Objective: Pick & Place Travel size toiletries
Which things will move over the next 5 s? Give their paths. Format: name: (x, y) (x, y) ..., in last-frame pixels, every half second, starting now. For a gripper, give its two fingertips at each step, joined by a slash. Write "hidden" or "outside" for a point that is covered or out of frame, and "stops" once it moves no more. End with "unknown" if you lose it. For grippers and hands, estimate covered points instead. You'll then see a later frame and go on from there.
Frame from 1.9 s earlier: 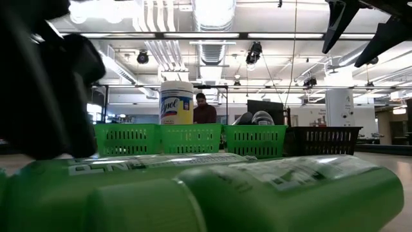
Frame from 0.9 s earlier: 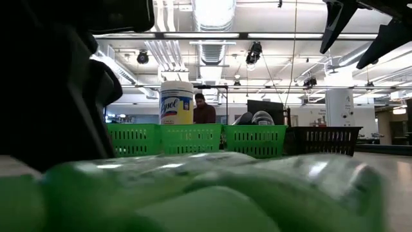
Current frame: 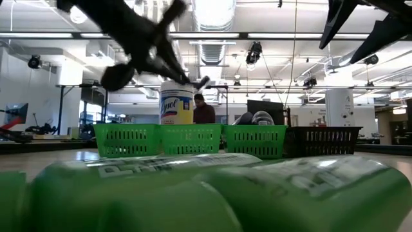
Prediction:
blue toothbrush: (187, 82) (187, 111) hidden hidden hidden hidden hidden hidden hidden hidden hidden
green travel-size bottle: (275, 200) (275, 200) (275, 200) (275, 200) (275, 200) (275, 200) (276, 200) (296, 199) (322, 198) (315, 198) (283, 198)
robot's left gripper: (185, 83)/(186, 81) (188, 116)/(190, 115) (182, 122)/(195, 112) (169, 58)/(168, 37) (97, 85)/(78, 67) (39, 87)/(2, 66) (39, 98)/(7, 82) (43, 99)/(12, 85) (49, 98)/(22, 85) (55, 97)/(32, 84) (58, 96)/(37, 83)
robot's right gripper: (321, 50)/(350, 63) (321, 49)/(347, 62) (319, 49)/(348, 63) (327, 52)/(359, 67) outside/(348, 13) outside outside/(384, 64) (409, 158)/(288, 158) outside/(279, 149) outside/(262, 173) outside/(290, 193)

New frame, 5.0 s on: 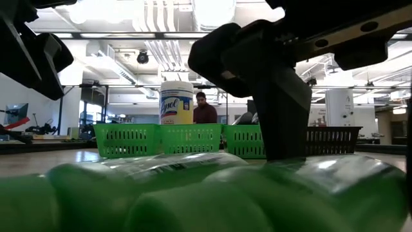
green travel-size bottle: (283, 198) (344, 192) (330, 148) (316, 104) hidden hidden hidden hidden hidden hidden hidden
robot's left gripper: (58, 96)/(37, 83) (60, 96)/(38, 83) (72, 95)/(53, 85) (81, 94)/(64, 84) (87, 92)/(72, 83) (88, 92)/(74, 83) (86, 92)/(70, 82) (101, 78)/(91, 60) (119, 52)/outside (139, 74)/(160, 16) (117, 182)/(167, 175)
robot's right gripper: outside/(290, 193) outside/(376, 196) (350, 22)/(351, 45) (313, 83)/(329, 91) (310, 108)/(327, 115) (299, 97)/(323, 109) outside/(317, 26) (348, 12)/(337, 39) (393, 22)/(367, 51) (405, 32)/(374, 62) (402, 45)/(372, 67)

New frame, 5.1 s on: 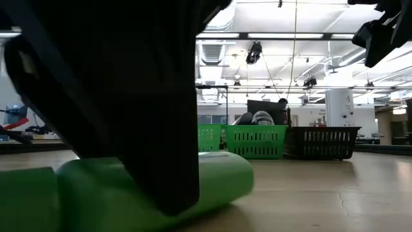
green travel-size bottle: (129, 193) (136, 188) (203, 40) (246, 40) (252, 25) (261, 23) (269, 21) (280, 27) (298, 63) (315, 98) hidden
robot's left gripper: (126, 186)/(171, 188) (145, 190)/(157, 202) (199, 69)/(214, 51) (239, 61)/(252, 49) (240, 32)/(246, 30) (257, 24)/(265, 25) (263, 24)/(271, 24) (262, 30)/(270, 30) (227, 64)/(239, 67) (200, 77)/(210, 82) (143, 82)/(153, 78)
robot's right gripper: (398, 47)/(370, 67) (407, 45)/(377, 63) outside outside outside outside/(289, 20) (273, 3)/(277, 32) (274, 11)/(276, 27) (307, 71)/(310, 76) (313, 101)/(316, 100) (306, 110)/(309, 107)

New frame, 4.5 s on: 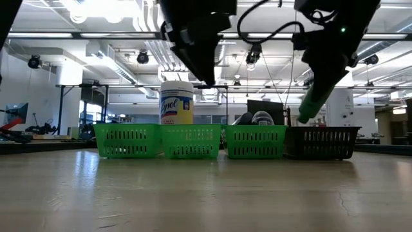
robot's left gripper: (200, 77)/(210, 82) (143, 82)/(153, 78) (119, 85)/(128, 80) (143, 69)/(149, 53) (182, 58)/(187, 45) (137, 57)/(145, 51) (140, 20)/(148, 17) outside (98, 12)/(105, 5) (86, 70)/(98, 68) (77, 98)/(88, 96)
robot's right gripper: (313, 101)/(316, 100) (306, 110)/(309, 107) (304, 114)/(311, 113) (288, 35)/(288, 59) (231, 39)/(234, 60) (235, 68)/(241, 75) (221, 39)/(227, 46) (215, 48)/(222, 56) (213, 48)/(219, 54) stops

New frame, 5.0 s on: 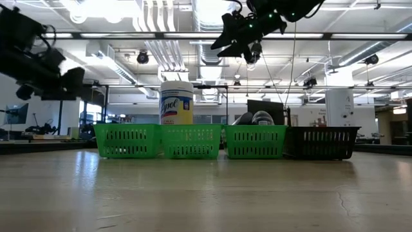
robot's left gripper: (77, 98)/(88, 96) (45, 85)/(62, 84) stops
robot's right gripper: (211, 47)/(217, 55) (211, 49)/(219, 57) (210, 48)/(219, 57) (210, 48)/(220, 58) (232, 15)/(239, 26) (291, 19)/(298, 26) (327, 24)/(335, 27) (343, 51)/(356, 51) (350, 79)/(369, 82) (347, 83)/(370, 83) (347, 81)/(370, 85)

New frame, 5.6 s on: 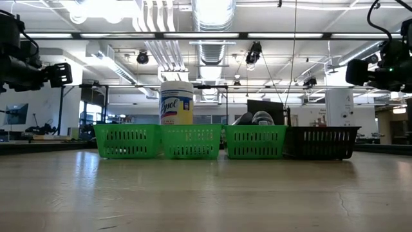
robot's left gripper: (46, 84)/(63, 83) (49, 87)/(65, 86) (59, 90)/(74, 90) stops

